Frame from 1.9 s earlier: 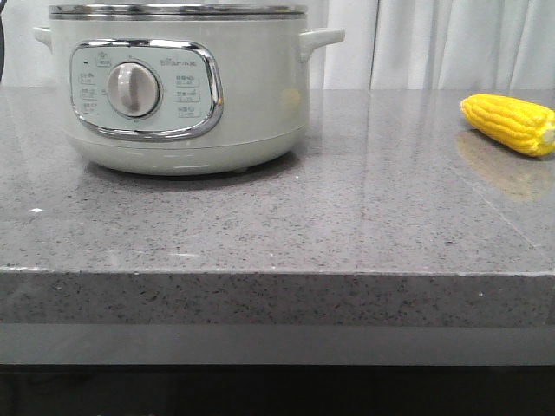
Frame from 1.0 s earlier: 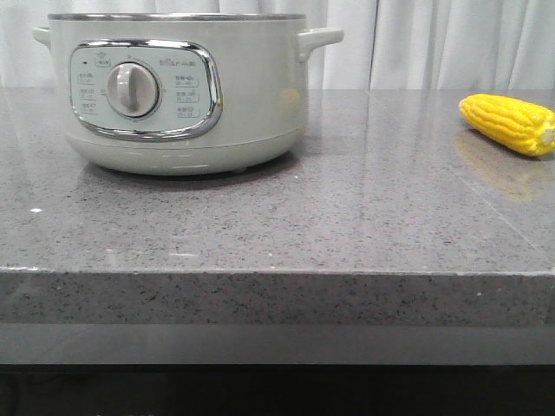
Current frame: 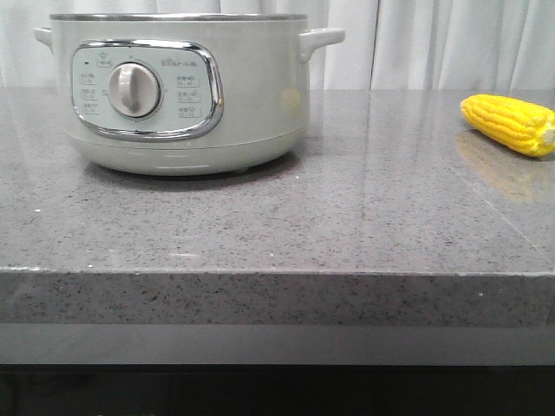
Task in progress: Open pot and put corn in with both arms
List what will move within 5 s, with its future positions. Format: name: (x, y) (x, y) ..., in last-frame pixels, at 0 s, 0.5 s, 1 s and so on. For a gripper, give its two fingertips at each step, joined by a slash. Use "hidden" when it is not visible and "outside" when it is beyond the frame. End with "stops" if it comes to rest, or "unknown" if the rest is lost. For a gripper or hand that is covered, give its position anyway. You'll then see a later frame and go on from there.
yellow corn cob: (511, 125) (511, 125) (511, 125) (511, 125) (511, 125) (511, 125) hidden hidden hidden hidden (189, 12)
robot's right gripper: outside outside outside (518, 33)/outside (489, 99)/(537, 97) (485, 124)/(533, 121) (495, 130)/(536, 129) (495, 94)/(530, 93) outside outside (201, 32)/(236, 38)

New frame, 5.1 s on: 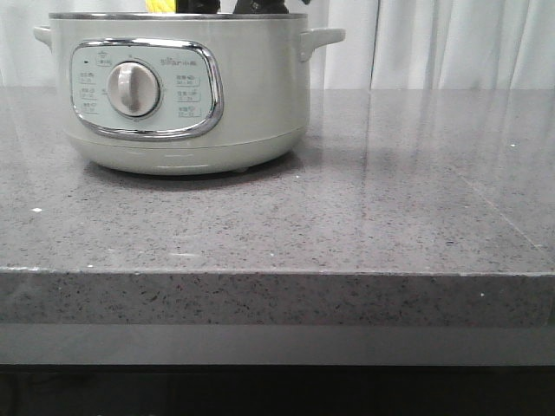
glass pot lid with steel rim: hidden hidden hidden hidden hidden hidden hidden hidden (168, 3) (180, 5) (177, 8)
robot's right gripper: (200, 36)/(237, 42) (194, 4)/(245, 14) outside outside outside outside stops

